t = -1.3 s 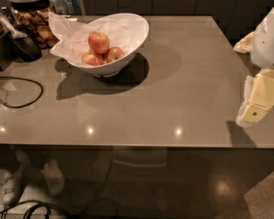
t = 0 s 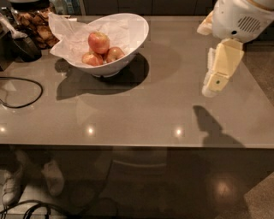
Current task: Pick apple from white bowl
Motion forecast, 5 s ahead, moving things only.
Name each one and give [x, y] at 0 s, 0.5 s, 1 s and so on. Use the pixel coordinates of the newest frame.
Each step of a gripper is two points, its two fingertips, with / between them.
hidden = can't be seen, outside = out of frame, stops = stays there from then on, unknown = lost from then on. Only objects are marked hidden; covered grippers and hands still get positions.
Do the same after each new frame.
robot gripper: [207, 93]/[199, 31] [201, 91]/[196, 29] [182, 84]/[182, 27] [173, 76]/[174, 21] [161, 71]/[164, 17] [143, 59]/[147, 6] [130, 51]/[135, 4] [123, 46]/[129, 4] [119, 45]/[126, 5] [112, 46]/[121, 9] [107, 47]/[116, 11]

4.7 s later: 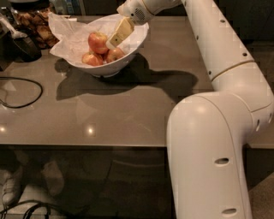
red apple: [99, 43] [99, 43] [99, 43] [99, 43] [99, 43] [99, 43] [99, 43] [99, 43] [99, 43] [96, 35] [94, 27]
robot gripper: [110, 46]/[118, 10] [107, 47]/[116, 12] [105, 47]/[113, 16] [103, 49]/[110, 19] [103, 52]/[108, 25] [101, 55]/[107, 29] [101, 55]/[105, 32] [100, 54]/[104, 34] [100, 53]/[102, 36] [98, 45]/[100, 28] [96, 38]/[98, 21]

